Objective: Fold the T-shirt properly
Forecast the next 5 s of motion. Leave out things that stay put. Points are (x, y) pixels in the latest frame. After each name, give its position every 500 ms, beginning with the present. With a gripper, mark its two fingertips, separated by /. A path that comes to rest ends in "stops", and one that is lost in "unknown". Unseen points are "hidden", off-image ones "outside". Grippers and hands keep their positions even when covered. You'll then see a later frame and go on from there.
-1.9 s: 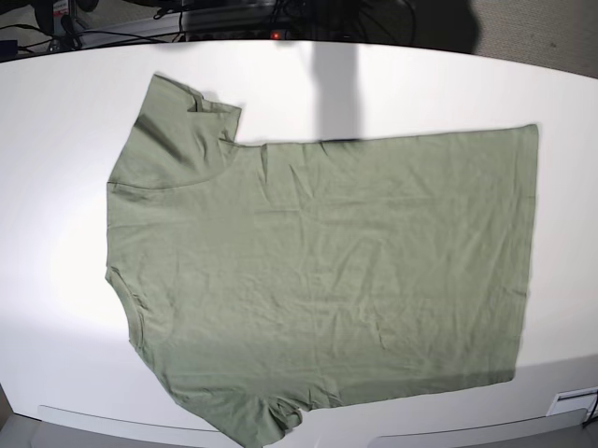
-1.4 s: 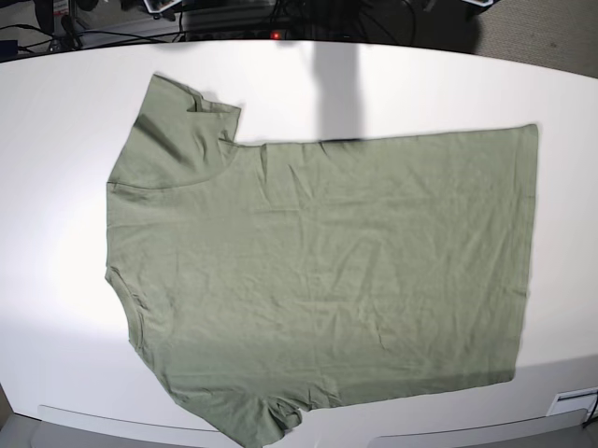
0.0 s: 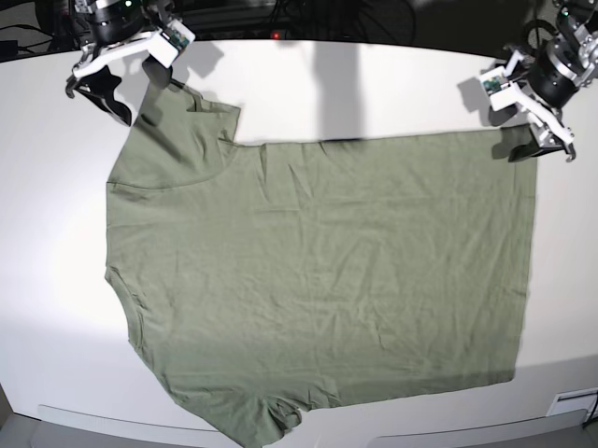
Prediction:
left gripper: (129, 123)/(163, 87) (130, 114)/(158, 75) (130, 117)/(159, 78) (129, 122)/(159, 83) (129, 122)/(158, 83) (128, 122)/(157, 83) (128, 122)/(157, 83) (128, 122)/(157, 83) (130, 119)/(161, 79) (135, 118)/(173, 83) (140, 119)/(186, 90)
right gripper: (510, 160)/(492, 123) (520, 149)/(506, 111) (527, 155)/(512, 118) (531, 165)/(514, 128) (530, 173)/(516, 136) (530, 180)/(517, 143) (530, 179)/(518, 141) (522, 161)/(514, 137) (517, 151)/(512, 138) stops

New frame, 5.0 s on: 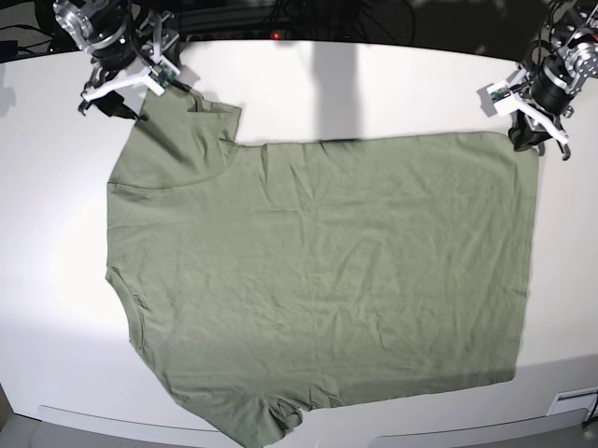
olive green T-shirt: (313, 264) (313, 264) (313, 264) (313, 264) (312, 264) (312, 263) (314, 266) (316, 269) (317, 271) (317, 273) (317, 282)
left gripper: (140, 119)/(186, 90) (149, 119)/(191, 94) (161, 103)/(181, 92) (171, 94)/(178, 92) (176, 99)/(184, 97) (182, 105)/(190, 102) (176, 136)/(184, 133) (175, 167)/(182, 164) (175, 184)/(183, 182) (174, 201)/(181, 199) (173, 244)/(180, 243)
right gripper: (516, 149)/(512, 138) (516, 149)/(512, 138) (516, 149)/(512, 138) (514, 147)/(511, 137) (510, 143)/(507, 133) (506, 138)/(504, 129) (514, 153)/(510, 144) (519, 163)/(514, 154) (520, 169)/(516, 162) (520, 189)/(515, 182) (518, 222)/(512, 216)

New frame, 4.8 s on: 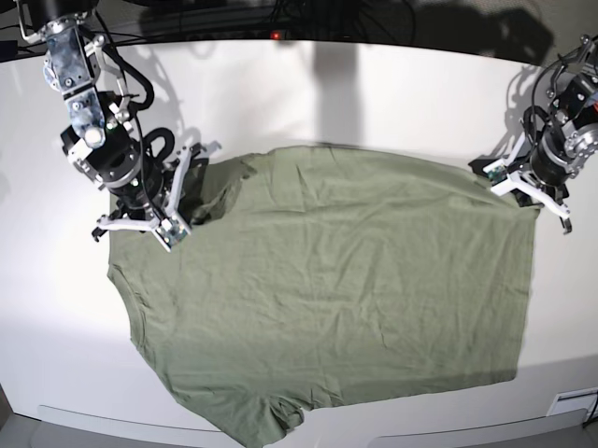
olive green T-shirt: (317, 276) (317, 291) (317, 303) (318, 309) stops
left gripper: (173, 218)/(180, 217) (172, 283)/(180, 282) (176, 310)/(183, 309) (172, 324)/(180, 323) (167, 334)/(175, 333) (160, 336)/(169, 335) (137, 353)/(180, 346) (123, 364)/(188, 351) (121, 362)/(187, 348) (120, 352)/(191, 343) (120, 349)/(189, 340)
right gripper: (522, 204)/(517, 198) (511, 249)/(505, 244) (512, 264)/(505, 260) (514, 271)/(506, 267) (514, 278)/(507, 274) (511, 281)/(502, 278) (510, 283)/(500, 279) (521, 288)/(500, 282) (540, 296)/(503, 287) (525, 290)/(484, 282) (520, 307)/(482, 291)

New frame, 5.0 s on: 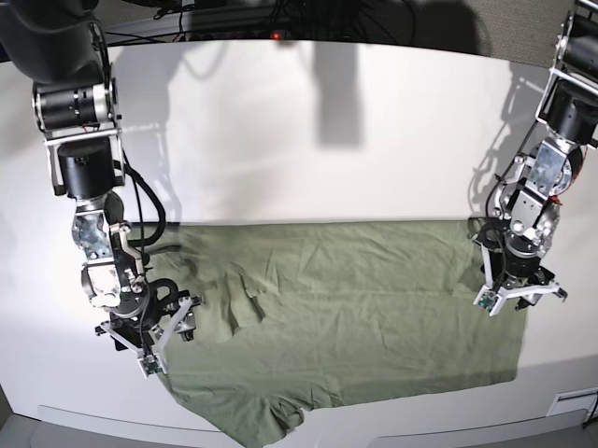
olive green T-shirt: (319, 314) (319, 314) (319, 314) (319, 313) (319, 312) (318, 308) (315, 292) (314, 260) (315, 218) (306, 184) (304, 179)
left gripper: (120, 349)/(189, 340) (121, 348)/(191, 338) (121, 347)/(189, 337) (121, 333)/(188, 326) (121, 301)/(187, 297) (118, 273)/(184, 274) (109, 246)/(176, 250) (102, 203)/(172, 208) (97, 152)/(170, 157) (76, 108)/(151, 111) (73, 107)/(147, 110)
right gripper: (520, 307)/(482, 291) (545, 293)/(505, 283) (543, 305)/(499, 294) (536, 306)/(492, 297) (520, 291)/(485, 287) (510, 274)/(480, 273) (508, 250)/(480, 248) (510, 212)/(485, 211) (519, 163)/(496, 162) (514, 135)/(489, 134) (509, 127)/(484, 124)

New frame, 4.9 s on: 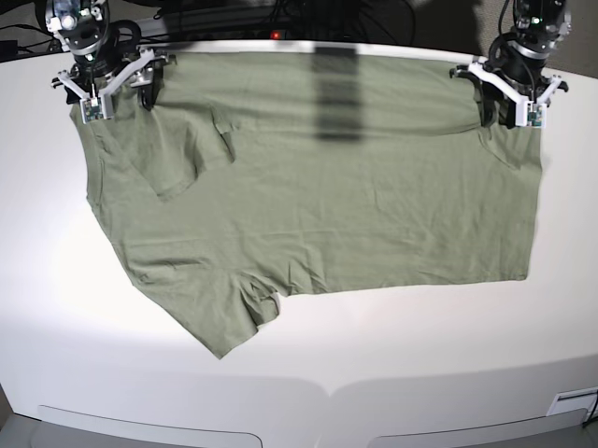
left gripper: (73, 105)/(148, 109) (72, 111)/(147, 113) (72, 139)/(150, 138) (75, 154)/(156, 153) (76, 165)/(160, 168) (71, 188)/(160, 197) (75, 230)/(160, 242) (108, 336)/(165, 340) (117, 384)/(184, 391) (125, 375)/(235, 389) (140, 411)/(225, 405)
right gripper: (510, 128)/(486, 125) (504, 126)/(478, 121) (510, 154)/(483, 149) (514, 172)/(487, 167) (519, 186)/(487, 181) (530, 212)/(485, 205) (542, 247)/(486, 240) (553, 314)/(497, 310) (560, 368)/(504, 368) (568, 402)/(510, 404) (596, 386)/(546, 385)

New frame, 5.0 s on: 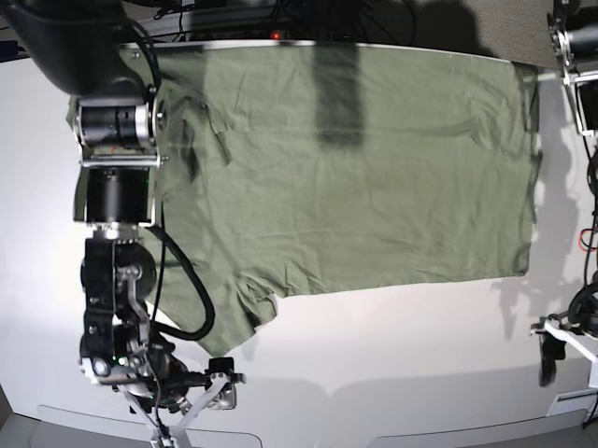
left gripper: (140, 411)/(225, 405) (136, 413)/(224, 407) (138, 407)/(223, 400) (139, 403)/(222, 394) (139, 403)/(222, 394) (139, 403)/(222, 394) (139, 402)/(222, 392) (139, 401)/(222, 390) (116, 380)/(189, 373) (97, 333)/(153, 325) (106, 298)/(149, 290)
right gripper: (596, 386)/(546, 385) (565, 346)/(527, 332) (545, 304)/(517, 296) (526, 271)/(505, 269) (513, 275)/(492, 274) (507, 275)/(488, 272) (505, 271)/(491, 267) (503, 268)/(495, 262) (513, 271)/(506, 265) (520, 274)/(514, 268) (520, 274)/(514, 268)

